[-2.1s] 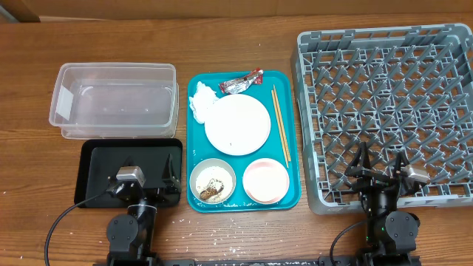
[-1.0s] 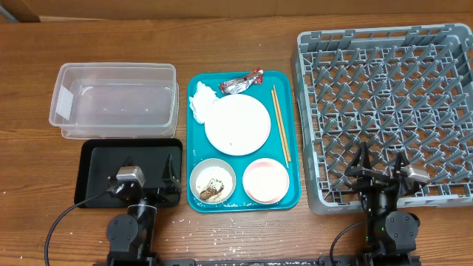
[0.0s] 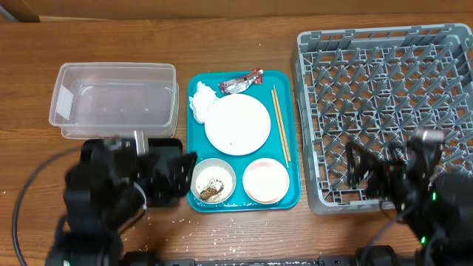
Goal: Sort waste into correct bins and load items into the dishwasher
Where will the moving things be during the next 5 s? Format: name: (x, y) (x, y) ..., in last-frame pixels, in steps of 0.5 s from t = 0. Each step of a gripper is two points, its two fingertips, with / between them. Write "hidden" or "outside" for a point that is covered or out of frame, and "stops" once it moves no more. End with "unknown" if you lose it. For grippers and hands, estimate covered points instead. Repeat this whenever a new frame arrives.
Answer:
white cup: (265, 180) (267, 180) (268, 183) (252, 137) (256, 135) (264, 138) (309, 150) (342, 161) (335, 168) hidden hidden
robot's left gripper: (161, 154)/(195, 154) (225, 168)/(253, 175) (251, 178)/(252, 178) (235, 125)/(235, 125) (246, 127)/(246, 127) (249, 129)/(249, 130) (204, 131)/(230, 124) (182, 125)/(215, 123) (130, 144)/(174, 132) (92, 150)/(141, 130) (99, 143)/(146, 124)
robot's right gripper: (348, 142)/(389, 143) (334, 132)/(373, 136) (334, 136)/(371, 142) (322, 135)/(352, 134) (278, 140)/(285, 119) (263, 150)/(266, 131) (325, 143)/(344, 142) (341, 158)/(365, 168) (301, 148)/(326, 146) (271, 170)/(290, 164) (281, 173)/(282, 172)

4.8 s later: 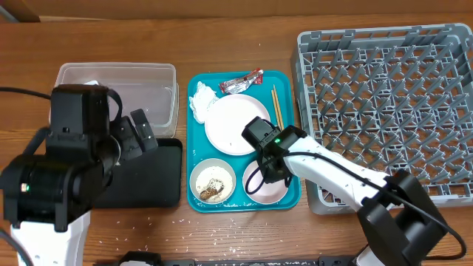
small pink bowl: (265, 181) (267, 175) (338, 139) (409, 103) (412, 94) (383, 109) (381, 112) (381, 112) (381, 112) (381, 112) hidden
pale pink plate: (237, 124) (237, 124) (237, 124) (237, 124) (237, 124) (237, 124) (237, 124) (237, 124) (242, 119) (285, 81) (389, 56)
robot's left gripper: (97, 146)/(144, 126) (105, 151)/(151, 133) (55, 193)/(107, 167) (51, 198)/(103, 172) stops
robot's right gripper: (277, 171)/(287, 168) (291, 168)/(291, 168) (414, 104)/(414, 104) (436, 103)/(436, 103) (417, 103)/(417, 103) (353, 93)/(383, 97) (266, 137)/(286, 136) (260, 144)/(271, 150) (269, 141)/(269, 141) (349, 88)/(349, 88) (413, 88)/(413, 88)

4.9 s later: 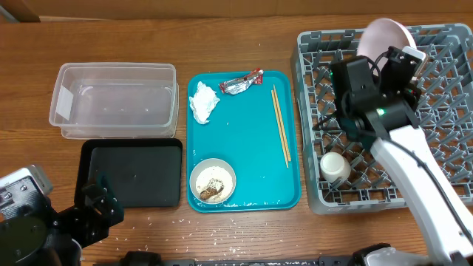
pale pink plate: (387, 52) (397, 74) (401, 80) (399, 84) (398, 84) (398, 85) (393, 81) (411, 66) (439, 46) (435, 55) (408, 80)
robot's right gripper: (415, 87)/(415, 87) (396, 88)/(402, 90) (385, 86)/(395, 89) (419, 83)/(431, 95) (401, 106)/(409, 126) (400, 102)/(405, 117) (402, 112)/(402, 112) (443, 91)/(443, 91) (468, 61)/(469, 61) (455, 91)/(455, 91) (409, 93)/(424, 97)

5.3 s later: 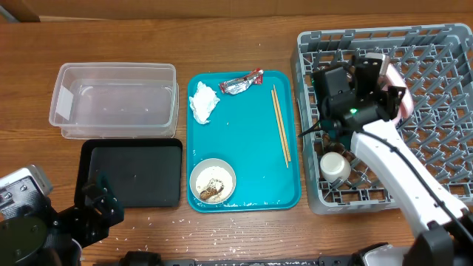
wooden chopstick: (279, 129) (279, 129) (280, 128) (281, 128) (282, 127) (282, 123) (278, 100) (273, 77) (312, 107) hidden hidden
robot's right gripper: (381, 89)/(405, 94) (267, 131)/(283, 128) (272, 134)/(282, 132) (277, 135)/(283, 134) (275, 132)/(281, 130) (281, 128)/(288, 127) (280, 135)/(283, 135) (270, 102)/(270, 102) (316, 109)/(322, 108) (265, 121)/(276, 118) (278, 125)/(287, 123)

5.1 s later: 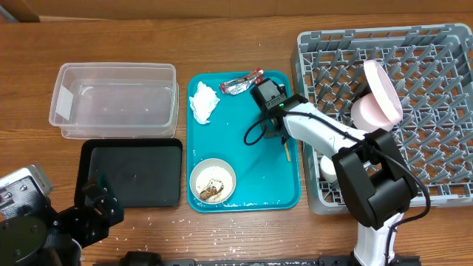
wooden chopstick: (281, 123) (279, 132) (318, 77) (317, 105) (316, 112) stops
robot's left gripper: (51, 198)/(104, 172) (51, 198)/(103, 172) (51, 198)/(104, 172) (51, 198)/(103, 172) (50, 198)/(103, 172) (51, 198)/(103, 172) (51, 198)/(103, 172) (51, 198)/(103, 172) (108, 154)/(151, 135) (210, 85)/(245, 90) (236, 84)/(238, 84)
robot's right gripper: (279, 125)/(286, 124) (280, 133)/(281, 133) (326, 83)/(326, 83) (313, 86)/(334, 86) (332, 138)/(378, 131) (380, 141)/(427, 149) (352, 145)/(389, 150) stops

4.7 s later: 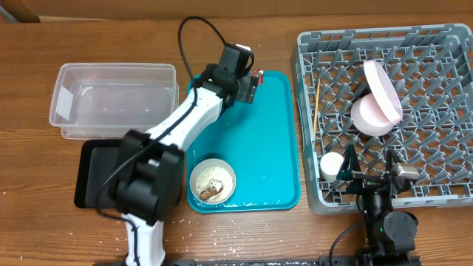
red and silver foil wrapper: (241, 82) hidden hidden hidden (151, 107) stops
crumpled white napkin: hidden hidden (205, 103) hidden hidden hidden (129, 103) stops
grey rice bowl: (213, 181) (213, 181) (213, 181) (213, 181) (213, 181) (213, 181) (213, 181) (213, 181) (214, 172) (183, 164) (154, 162)
brown food scrap: (211, 192) (211, 192) (211, 192) (211, 192) (211, 192) (211, 192) (211, 192) hidden hidden (162, 172) (151, 183)
robot's left gripper: (219, 74)/(249, 83) (231, 94)/(231, 94) (144, 96)/(154, 92) (201, 90)/(227, 92) (208, 111)/(208, 111) (144, 96)/(155, 94) (198, 127)/(218, 127) (232, 180)/(239, 181) (234, 177)/(234, 177) (192, 154)/(192, 154) (156, 159)/(156, 159)

